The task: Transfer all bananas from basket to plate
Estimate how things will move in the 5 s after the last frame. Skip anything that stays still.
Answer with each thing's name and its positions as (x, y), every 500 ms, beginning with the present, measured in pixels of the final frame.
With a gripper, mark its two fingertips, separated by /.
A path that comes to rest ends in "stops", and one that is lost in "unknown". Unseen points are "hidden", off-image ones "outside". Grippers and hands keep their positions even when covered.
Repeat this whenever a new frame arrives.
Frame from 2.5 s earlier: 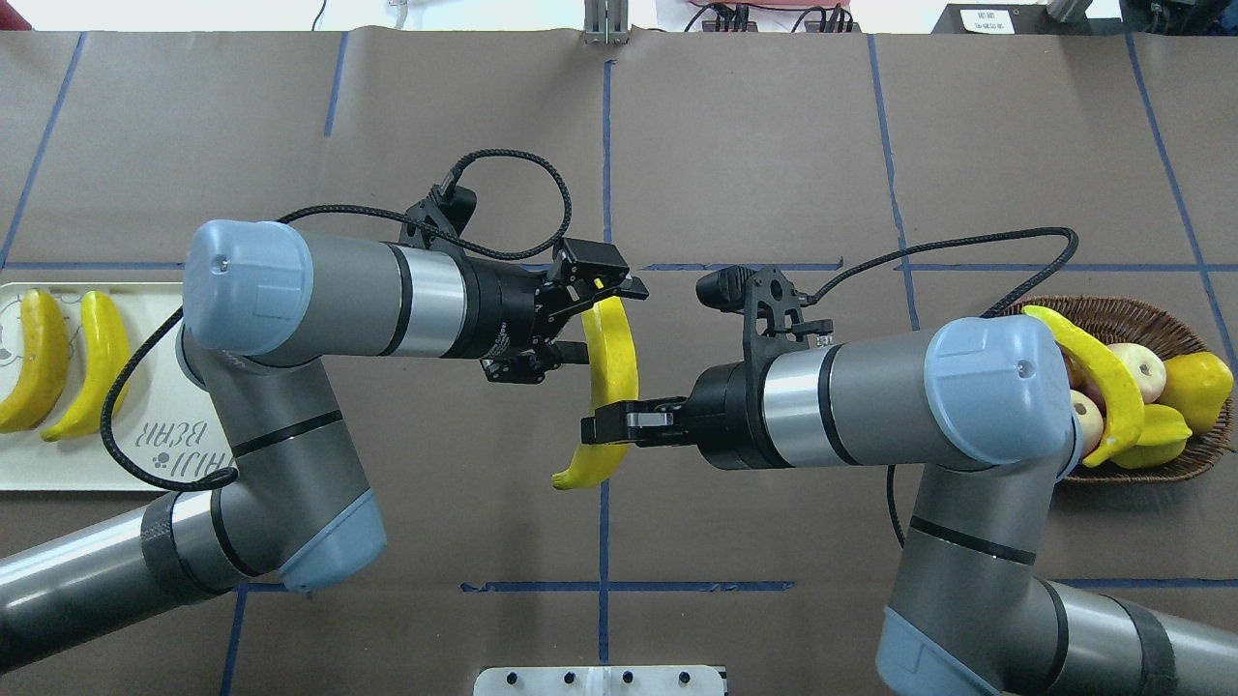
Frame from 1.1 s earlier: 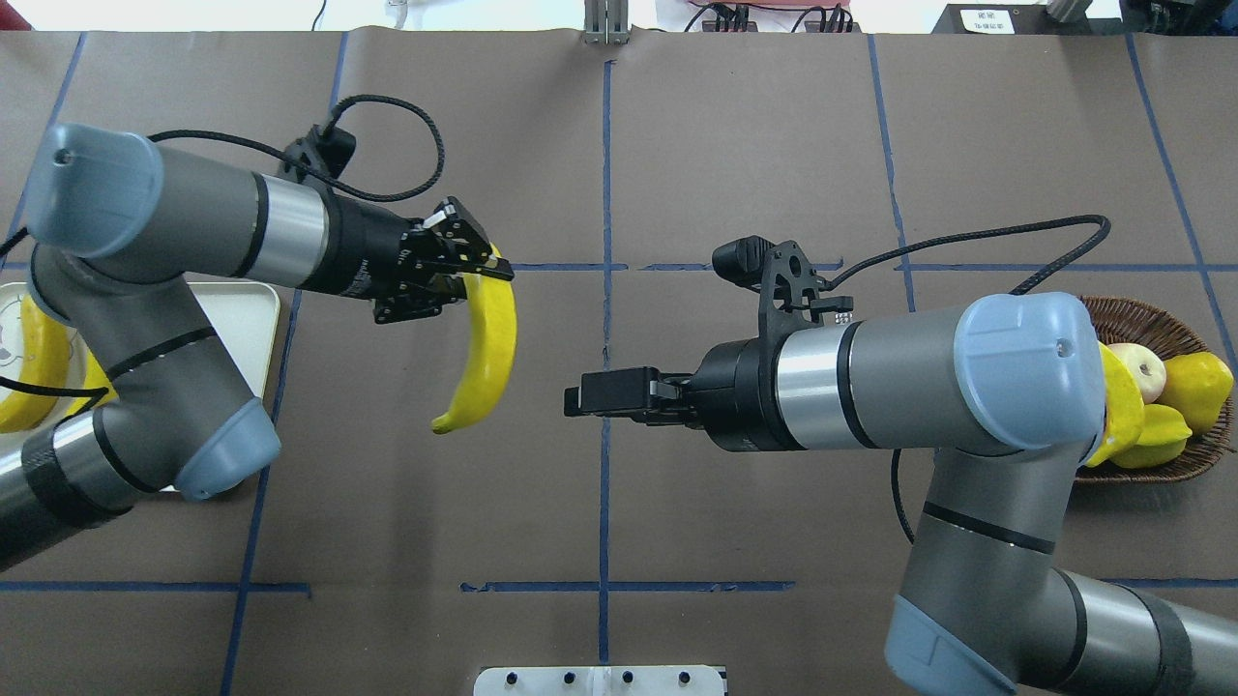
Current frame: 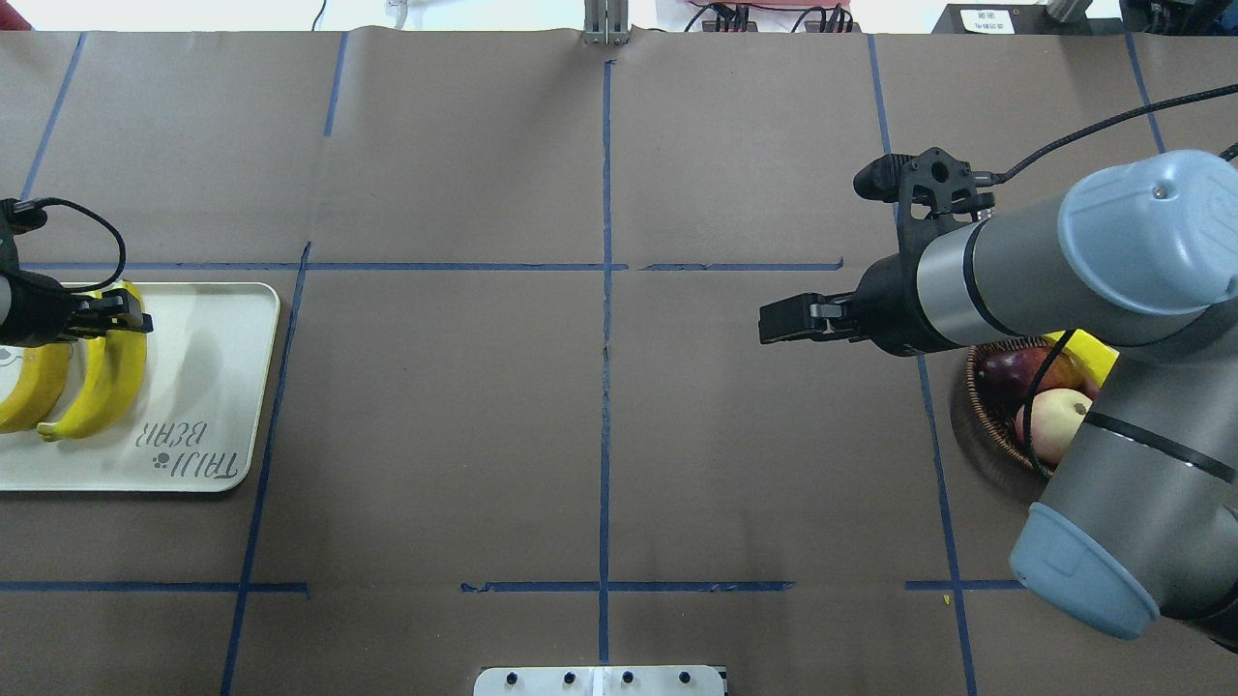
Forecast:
bumpy yellow banana: (1103, 379) (1103, 379) (1103, 379) (1103, 379) (1103, 379) (1103, 379) (1103, 379) (1103, 379) (1105, 375) (1131, 337) (1156, 300)
robot's left gripper: (126, 330)/(148, 325) (128, 324)/(170, 313) (125, 322)/(194, 303) (149, 302)/(220, 280) (177, 290)/(248, 266) (184, 292)/(255, 266) stops
robot's right gripper: (761, 333)/(841, 331) (792, 325)/(872, 323) (860, 349)/(937, 340) (1009, 363)/(1083, 344) (1065, 383)/(1130, 375) (1096, 393)/(1158, 396) (1105, 381)/(1168, 388) (1087, 389)/(1151, 394) (1084, 396)/(1148, 400) (1089, 399)/(1122, 402) (1120, 368)/(1148, 371)

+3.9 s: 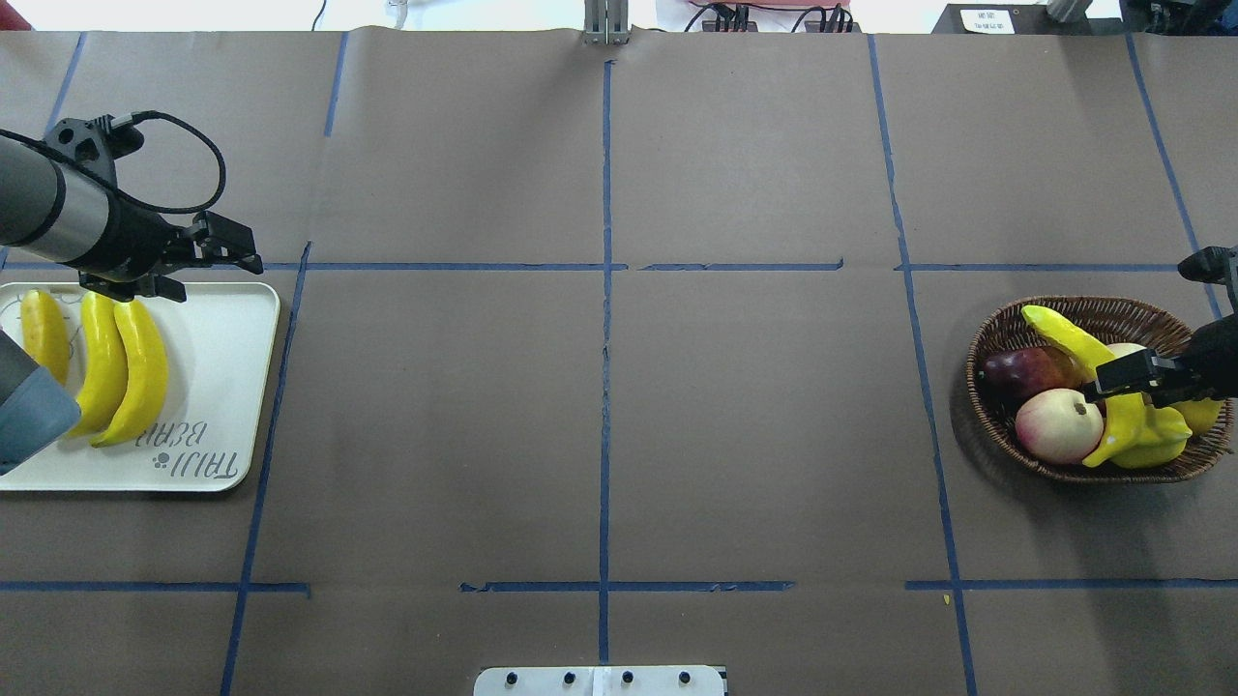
bumpy yellow banana: (1103, 379) (1128, 342) (1153, 304) (1125, 250) (1029, 184) (785, 231) (694, 279) (670, 297) (671, 311) stops
robot's left gripper: (187, 293)/(258, 268) (188, 293)/(259, 268) (188, 292)/(259, 267) (190, 291)/(261, 266) (267, 278)/(332, 240) (387, 253)/(434, 184) (503, 275)/(546, 195) (566, 267)/(608, 181) (622, 291)/(665, 206) (648, 297)/(682, 234) (657, 279)/(674, 250)
robot's right gripper: (1084, 395)/(1148, 400) (1089, 400)/(1124, 402) (1112, 375)/(1140, 377) (1164, 276)/(1193, 281) (960, 223)/(992, 232) (767, 272)/(802, 285) (679, 328)/(717, 338) (659, 344)/(698, 353) (656, 351)/(694, 359) (656, 355)/(695, 363) (653, 354)/(716, 367)

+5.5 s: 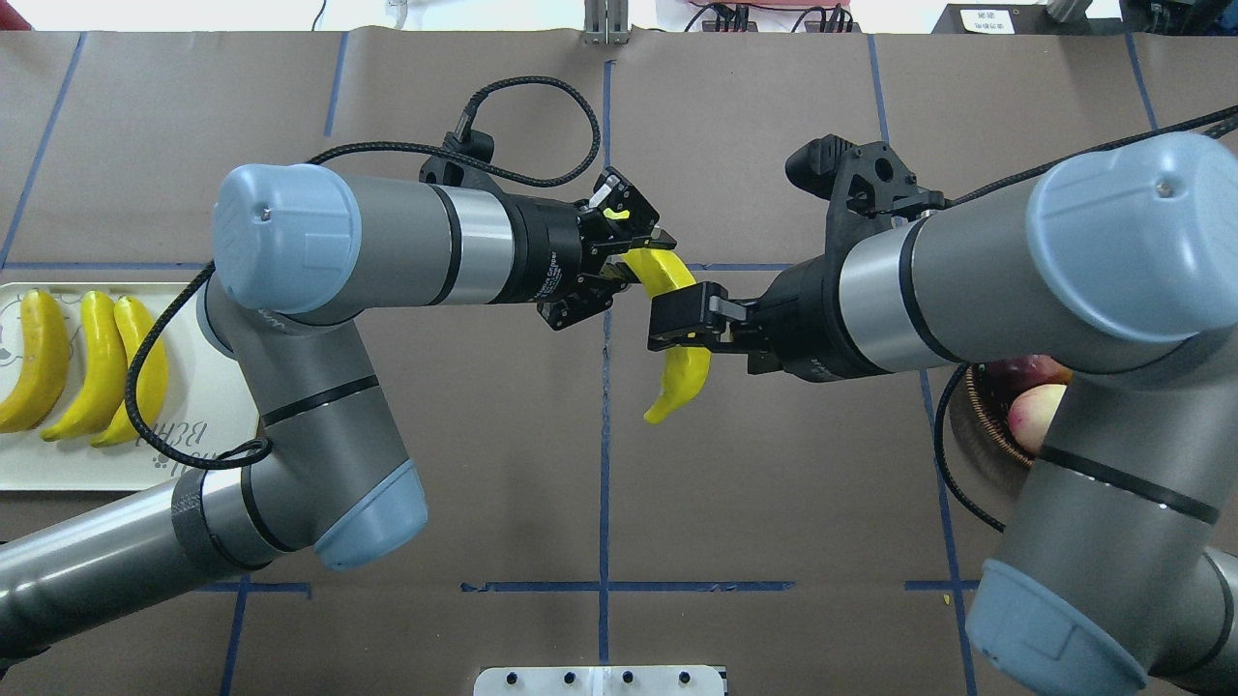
bumpy yellow banana: (675, 323) (512, 341) (321, 352) (233, 367) (177, 376) (192, 375) stops
robot's left gripper: (650, 272)/(666, 244) (506, 289)/(525, 268) (283, 313)/(307, 302) (179, 343)/(205, 336) (156, 345)/(221, 328) (75, 301)/(157, 290) outside outside outside outside outside
robot's right gripper: (654, 336)/(745, 358) (774, 258)/(861, 288) (954, 251)/(1034, 260) (994, 265)/(1072, 266) (997, 264)/(1075, 265) (1046, 251)/(1125, 249) outside outside outside outside outside

